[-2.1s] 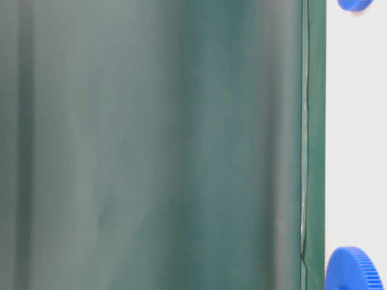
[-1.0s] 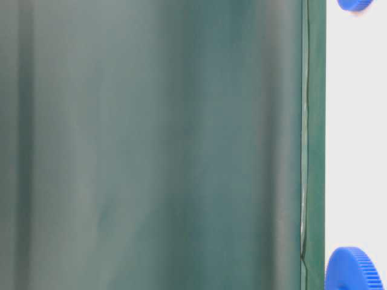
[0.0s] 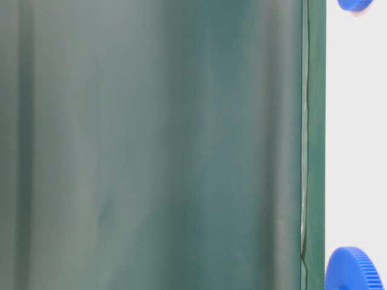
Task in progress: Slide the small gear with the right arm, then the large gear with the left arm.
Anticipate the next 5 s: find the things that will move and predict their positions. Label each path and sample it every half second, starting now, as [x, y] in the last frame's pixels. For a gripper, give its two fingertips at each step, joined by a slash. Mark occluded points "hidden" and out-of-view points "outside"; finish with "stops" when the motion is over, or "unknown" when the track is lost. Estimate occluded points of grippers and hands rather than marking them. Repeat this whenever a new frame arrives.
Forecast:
small blue gear: [355, 4] [354, 5] [355, 11] [356, 16] [357, 92] [359, 170] [360, 190] [362, 128] [364, 65] [365, 18] [365, 3]
right gripper: outside outside outside outside outside outside [342, 193]/[344, 186] [346, 125]/[347, 119] [349, 58]/[351, 52] [351, 17]/[353, 11] outside

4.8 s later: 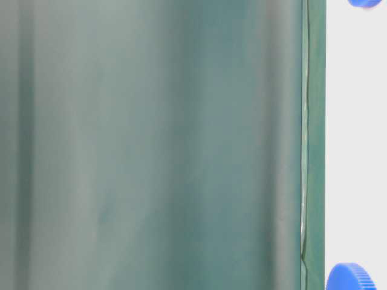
large blue gear: [350, 279] [350, 279] [350, 279] [350, 279] [350, 279] [350, 279] [350, 279] [350, 278] [350, 276] [350, 274] [351, 271]

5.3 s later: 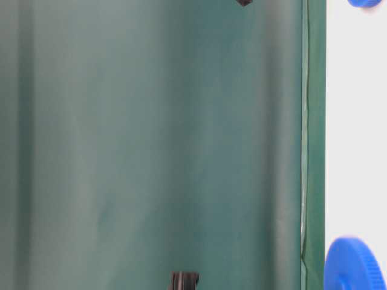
large blue gear: [353, 267] [363, 153] [364, 105] [364, 84] [361, 174] [357, 249] [356, 282] hidden hidden hidden hidden
left gripper: outside [346, 150]/[348, 155] [348, 100]/[349, 105] [348, 77]/[349, 83] [344, 169]/[345, 174] [341, 224]/[342, 228] outside outside outside outside outside

